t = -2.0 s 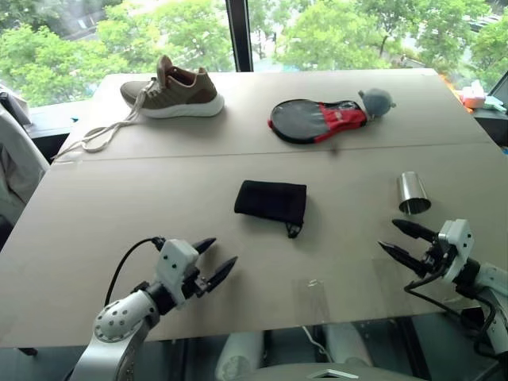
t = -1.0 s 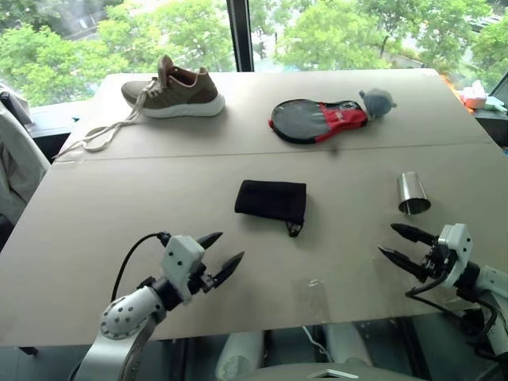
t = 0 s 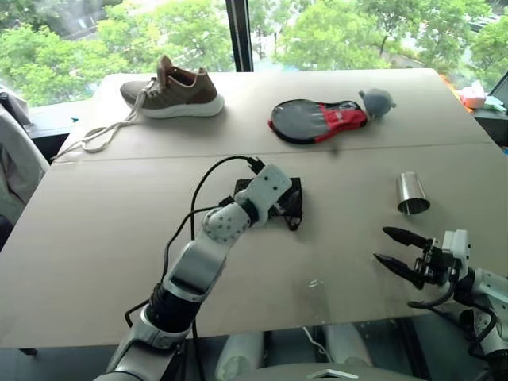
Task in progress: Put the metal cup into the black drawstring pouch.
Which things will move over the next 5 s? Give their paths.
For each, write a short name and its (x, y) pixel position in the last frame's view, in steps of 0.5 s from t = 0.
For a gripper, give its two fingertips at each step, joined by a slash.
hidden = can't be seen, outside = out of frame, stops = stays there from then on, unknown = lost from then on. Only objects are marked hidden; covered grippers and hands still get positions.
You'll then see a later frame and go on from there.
black drawstring pouch: (269, 198) (269, 197) (268, 197) (268, 196) (245, 187) (210, 176) (233, 178) (225, 202) (235, 187) (255, 175) (275, 162)
metal cup: (414, 194) (414, 194) (414, 194) (414, 194) (414, 194) (414, 194) (414, 194) (414, 194) (378, 184) (334, 172) (290, 160)
left gripper: (275, 179)/(298, 190) (289, 177)/(313, 188) (295, 179)/(318, 187) (288, 190)/(310, 204) (254, 190)/(275, 204) (217, 187)/(229, 194) (242, 194)/(247, 197) (247, 210)/(250, 213) (250, 194)/(253, 197) (267, 178)/(270, 181) (284, 162)/(287, 166)
right gripper: (373, 253)/(382, 229) (374, 257)/(383, 231) (375, 261)/(385, 235) (375, 263)/(385, 237) (374, 259)/(383, 232) (371, 251)/(381, 225) (371, 233)/(383, 208) (404, 208)/(430, 190) (376, 193)/(397, 180) (338, 176)/(350, 166) (299, 158)/(303, 152)

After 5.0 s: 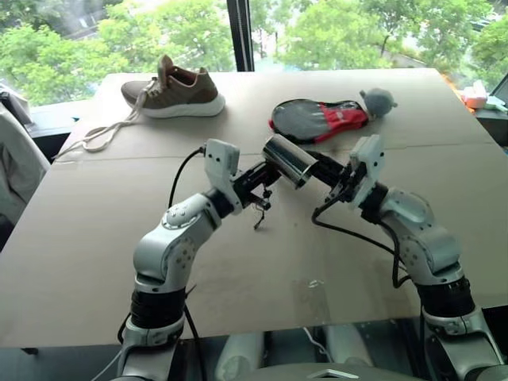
black drawstring pouch: (275, 162) (278, 154) (280, 146) (277, 153) (279, 151) (285, 156) (285, 172) (290, 167) (291, 166) (291, 167) (304, 172)
left gripper: (284, 162)/(287, 166) (290, 165)/(293, 169) (298, 166)/(300, 170) (308, 164)/(310, 168) (307, 167)/(310, 171) (299, 164)/(302, 168) (284, 154)/(287, 158) (288, 150)/(290, 154) (290, 150)/(292, 154) (290, 150)/(292, 154) (288, 169)/(306, 183)
right gripper: (299, 158)/(303, 152) (300, 160)/(305, 155) (300, 156)/(304, 152) (298, 156)/(302, 153) (295, 154)/(299, 151) (298, 167)/(308, 160) (290, 195)/(309, 181) (279, 215)/(294, 201) (271, 202)/(286, 189) (285, 193)/(289, 188) (346, 139)/(347, 132)

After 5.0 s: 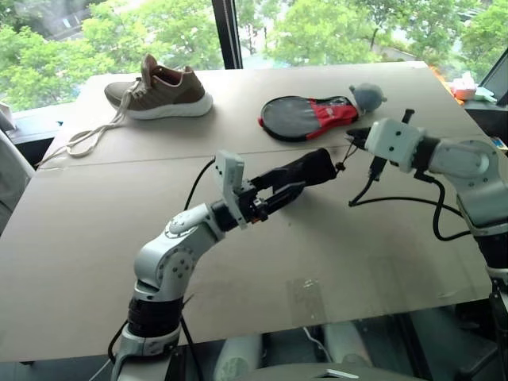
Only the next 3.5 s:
black drawstring pouch: (304, 172) (313, 151) (292, 147) (302, 148) (297, 142) (287, 154) (277, 173) (275, 179)
left gripper: (288, 169)/(306, 183) (272, 75)/(293, 91) (294, 66)/(315, 84) (305, 83)/(310, 88) (304, 110)/(307, 116) (303, 121)/(306, 128) (295, 155)/(298, 162) (301, 180)/(305, 189)
right gripper: (346, 139)/(347, 132) (321, 50)/(323, 40) (305, 31)/(307, 22) (291, 31)/(293, 21) (314, 0)/(317, 0) outside (357, 51)/(363, 46) (369, 127)/(381, 115)

